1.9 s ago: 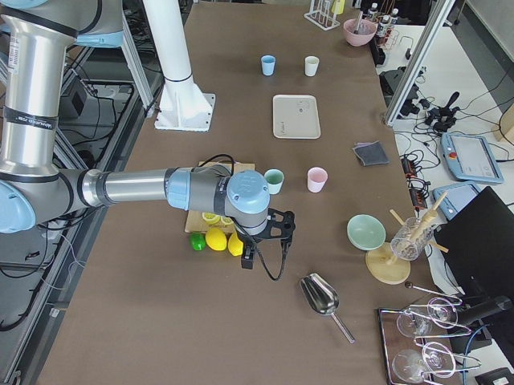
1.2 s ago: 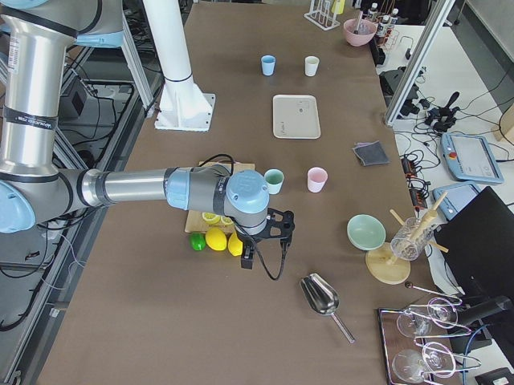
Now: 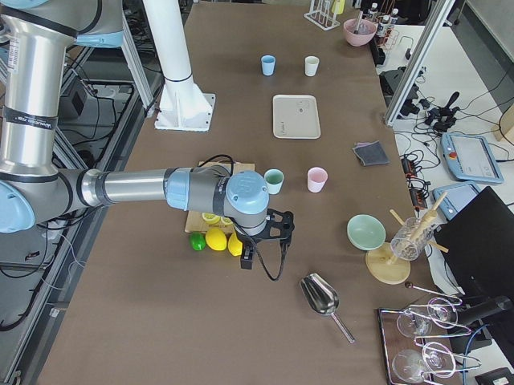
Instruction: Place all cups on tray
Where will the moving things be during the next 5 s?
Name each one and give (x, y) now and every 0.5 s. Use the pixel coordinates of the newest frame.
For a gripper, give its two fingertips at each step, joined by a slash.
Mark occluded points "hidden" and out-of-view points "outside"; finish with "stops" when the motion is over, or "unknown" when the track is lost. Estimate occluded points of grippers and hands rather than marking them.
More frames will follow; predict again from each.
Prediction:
robot's left gripper: outside outside outside outside outside outside outside/(296, 2) (297, 7)/(297, 12) (285, 27)/(286, 33) (273, 44)/(274, 50) (270, 50)/(271, 56)
robot's right gripper: (254, 232)/(249, 261) (254, 232)/(249, 261) (254, 232)/(249, 261) (254, 232)/(249, 261) (254, 231)/(250, 261) (257, 227)/(253, 256) (272, 212)/(270, 240) (287, 185)/(284, 210) (293, 171)/(289, 193) (288, 166)/(284, 186) (284, 165)/(280, 185)

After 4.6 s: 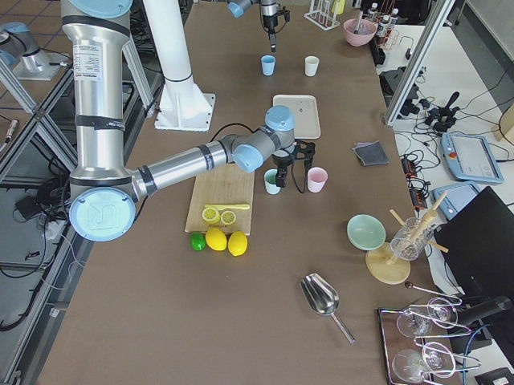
blue cup: (268, 66) (268, 66) (268, 66) (270, 66) (275, 66) (280, 67) (280, 73) (280, 80) (280, 87) (278, 95) (280, 97)
robot's left gripper: (272, 46)/(273, 52) (270, 50)/(270, 56) (267, 56)/(267, 62) (268, 60)/(267, 64) (271, 57)/(271, 57) (280, 60)/(280, 60) (282, 64)/(282, 64) (280, 70)/(280, 70) (276, 82)/(276, 82) (276, 90)/(277, 90) (277, 91)/(278, 92)
robot's right gripper: (287, 165)/(283, 185) (284, 165)/(280, 185) (284, 166)/(280, 186) (284, 166)/(280, 186) (284, 166)/(280, 186) (284, 170)/(280, 189) (278, 177)/(275, 196) (271, 178)/(268, 196) (270, 178)/(268, 195) (269, 182)/(267, 191) (269, 180)/(269, 181)

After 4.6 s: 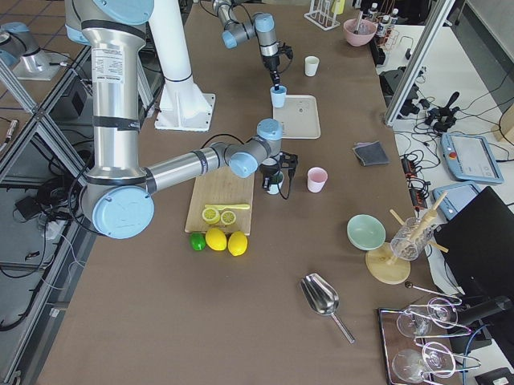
mint green cup: (274, 182) (275, 171) (278, 158) (282, 142) (286, 126) (288, 117) (287, 116) (286, 115) (285, 117) (286, 119) (288, 120)
robot's left gripper: (276, 90)/(277, 90) (278, 92)/(278, 92) (282, 90)/(282, 90) (288, 89)/(288, 89) (290, 90)/(291, 93) (297, 68)/(299, 75) (305, 50)/(305, 58) (307, 39)/(307, 47) (311, 43)/(310, 51) (312, 44)/(312, 53) (313, 48)/(313, 56)
robot's right gripper: (269, 184)/(268, 190) (270, 178)/(269, 179) (276, 166)/(276, 167) (280, 159)/(280, 160) (287, 143)/(287, 144) (288, 121)/(288, 122) (287, 114)/(287, 114) (282, 118)/(282, 118) (281, 120)/(281, 121) (282, 123)/(282, 124) (288, 120)/(287, 125)

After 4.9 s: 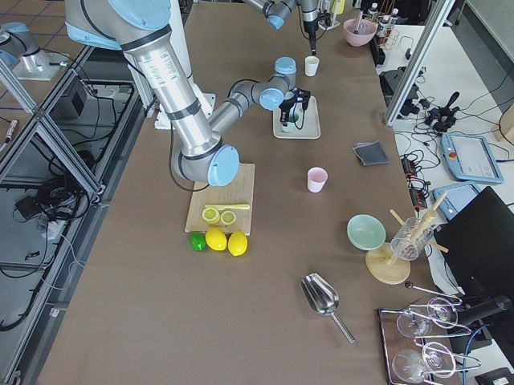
cream white cup: (312, 66) (312, 66) (312, 66) (315, 62) (321, 61) (318, 71) (310, 85) (303, 100) (308, 98) stops
robot's left gripper: (313, 47)/(313, 55) (312, 50)/(313, 58) (308, 56)/(309, 63) (310, 61)/(310, 61) (320, 53)/(320, 53) (317, 71)/(317, 71) (305, 88)/(305, 89) (300, 96)/(301, 96) (308, 92)/(308, 92) (310, 93)/(310, 93) (310, 85)/(314, 93)
robot's right gripper: (286, 121)/(285, 125) (294, 110)/(290, 124) (299, 105)/(296, 120) (305, 106)/(301, 122) (312, 124)/(310, 141) (322, 145)/(323, 163) (325, 162)/(327, 180) (324, 171)/(326, 189) (323, 172)/(325, 191) stops

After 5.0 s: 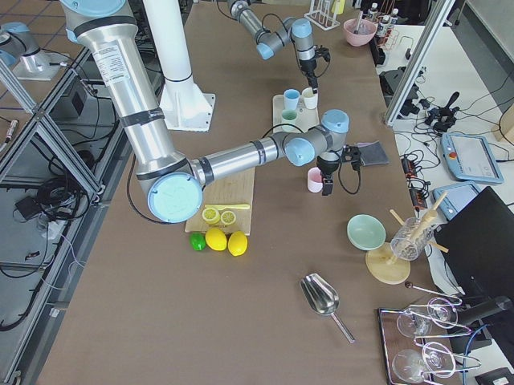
pink cup: (317, 180) (317, 180) (317, 180) (319, 177) (324, 167) (325, 155) (320, 141) (316, 127) (313, 119) (313, 120) hidden
robot's left gripper: (310, 85)/(314, 93) (319, 75)/(323, 84) (323, 68)/(327, 77) (325, 63)/(328, 72) (325, 62)/(328, 71) (324, 57)/(326, 66) (325, 43)/(326, 51) (326, 33)/(326, 41) (327, 30)/(327, 39) (328, 26)/(328, 34) (326, 10)/(325, 17)
robot's right gripper: (322, 176)/(324, 194) (320, 177)/(322, 195) (316, 177)/(318, 195) (314, 181)/(315, 193) (323, 179)/(323, 180) (328, 155)/(328, 156) (321, 130)/(321, 131) (316, 123)/(316, 124) (312, 123)/(312, 124) (323, 110)/(322, 123) (333, 125)/(335, 144)

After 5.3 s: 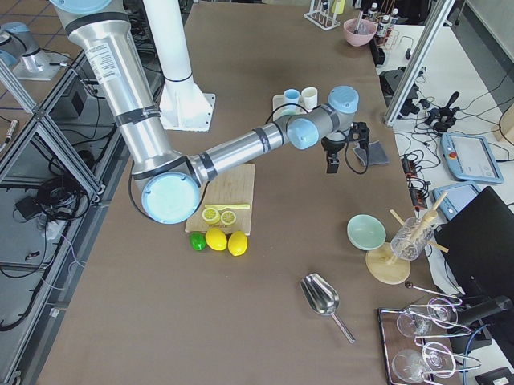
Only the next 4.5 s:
robot's left gripper: (325, 3)/(324, 10) outside/(316, 7) outside outside stops
robot's right gripper: (327, 150)/(329, 171) (309, 196)/(313, 220) (292, 225)/(294, 252) (286, 232)/(288, 260) (282, 232)/(284, 260) (279, 233)/(281, 261) (280, 234)/(281, 262) (277, 239)/(275, 269) stops

